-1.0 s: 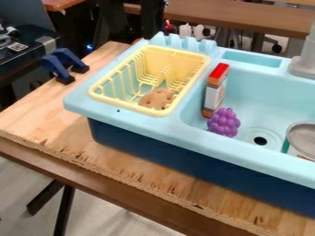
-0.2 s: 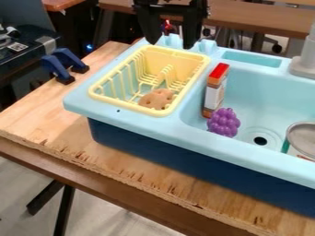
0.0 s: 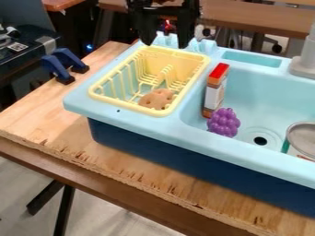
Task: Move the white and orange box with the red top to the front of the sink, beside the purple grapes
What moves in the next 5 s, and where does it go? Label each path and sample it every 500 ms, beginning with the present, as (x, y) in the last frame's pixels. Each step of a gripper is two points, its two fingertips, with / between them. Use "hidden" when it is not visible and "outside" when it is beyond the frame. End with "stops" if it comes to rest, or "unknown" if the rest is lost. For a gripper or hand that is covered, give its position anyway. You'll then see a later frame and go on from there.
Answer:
white and orange box with red top: (216, 90) (216, 90) (216, 90) (216, 90) (216, 90) (216, 90) (216, 91) (215, 89) (228, 85) (253, 104) (263, 120)
black robot gripper: (148, 45)/(183, 48) (167, 42)/(202, 44) (183, 52)/(217, 57) (189, 62)/(222, 68) (195, 66)/(228, 73) (205, 69)/(236, 75) (208, 77)/(230, 82) (205, 73)/(221, 77) (215, 68)/(233, 73) (239, 86)/(258, 93) (248, 105)/(268, 111)

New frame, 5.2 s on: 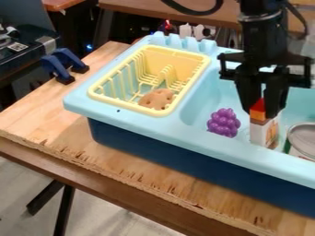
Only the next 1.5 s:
white and orange box with red top: (265, 127) (241, 128) (241, 129) (242, 131)
black robot gripper: (250, 112)/(270, 118) (226, 115)/(247, 121) (221, 118)/(250, 125) (216, 121)/(253, 130)

